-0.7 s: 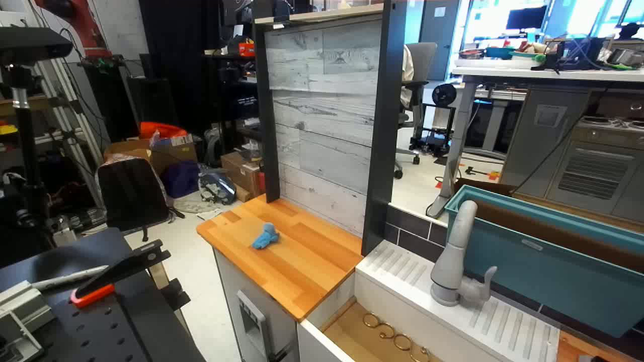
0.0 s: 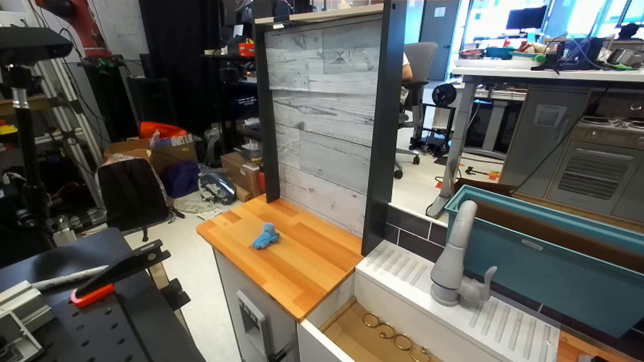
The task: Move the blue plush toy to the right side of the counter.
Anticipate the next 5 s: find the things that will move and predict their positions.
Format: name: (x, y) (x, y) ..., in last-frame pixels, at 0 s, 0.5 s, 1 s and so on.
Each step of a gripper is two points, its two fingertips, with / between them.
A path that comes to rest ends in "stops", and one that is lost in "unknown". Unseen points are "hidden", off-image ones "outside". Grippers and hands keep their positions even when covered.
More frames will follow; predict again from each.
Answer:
blue plush toy: (266, 237) (266, 237) (266, 237) (266, 237) (266, 237) (266, 237) (266, 237) (266, 236) (266, 232) (270, 219) (284, 225)
gripper: outside outside/(152, 23) (240, 95)/(193, 107) (260, 155)/(212, 157) (270, 203)/(227, 197) (283, 242)/(247, 230) (283, 250)/(250, 238) (281, 247)/(255, 240) (274, 237)/(266, 235) (273, 224)/(268, 223) (295, 220)/(290, 220)

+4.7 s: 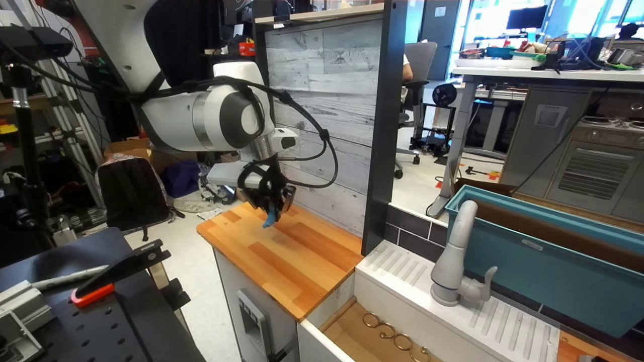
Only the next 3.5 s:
blue plush toy: (272, 214) (290, 230) (307, 246) (324, 262) stops
gripper: (278, 220)/(273, 220) (306, 225)/(301, 224) (332, 249)/(326, 249) (333, 266)/(328, 265) (341, 263)/(324, 261) (333, 247)/(299, 242) (298, 236)/(263, 226) (283, 235)/(247, 220)

